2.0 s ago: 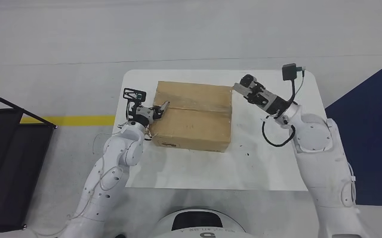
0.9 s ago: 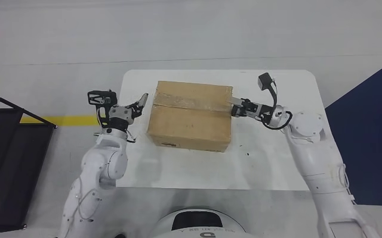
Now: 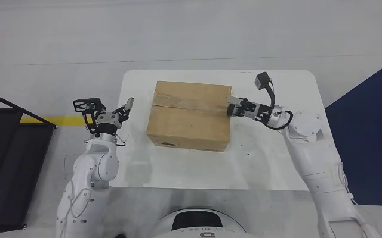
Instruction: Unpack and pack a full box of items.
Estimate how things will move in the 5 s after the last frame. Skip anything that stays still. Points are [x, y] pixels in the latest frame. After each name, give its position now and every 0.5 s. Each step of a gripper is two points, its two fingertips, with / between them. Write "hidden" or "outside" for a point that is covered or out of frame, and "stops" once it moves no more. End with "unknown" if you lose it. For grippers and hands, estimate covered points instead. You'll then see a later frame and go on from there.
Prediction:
robot's left gripper: [97, 101]/[133, 99] [99, 104]/[135, 103] [127, 107]/[138, 97] [138, 98]/[147, 89] [145, 89]/[145, 89] [138, 90]/[138, 90] [133, 93]/[133, 93] [135, 101]/[142, 96] [148, 96]/[148, 95] [144, 90]/[144, 90] [139, 93]/[139, 92]

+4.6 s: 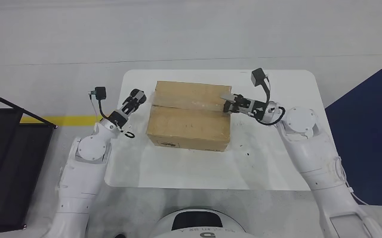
robot's left gripper: [143, 91]/[143, 91] [139, 93]/[139, 93] [140, 99]/[140, 99] [142, 100]/[142, 100] stops
robot's right gripper: [219, 93]/[223, 103] [224, 92]/[226, 103] [220, 97]/[222, 108] [217, 97]/[221, 109] [212, 98]/[217, 110] [200, 95]/[209, 108] [174, 96]/[188, 111] [155, 93]/[171, 111] [138, 90]/[157, 108] [133, 88]/[152, 106] [147, 88]/[165, 107]

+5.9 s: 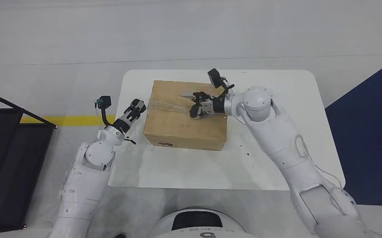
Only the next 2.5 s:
robot's left gripper: [143, 101]/[143, 101] [143, 101]/[143, 101] [143, 101]/[143, 101] [137, 104]/[146, 99] [119, 109]/[130, 99] [119, 109]/[130, 99]
robot's right gripper: [179, 92]/[193, 113] [198, 90]/[208, 114] [222, 87]/[227, 113] [237, 79]/[236, 105] stops

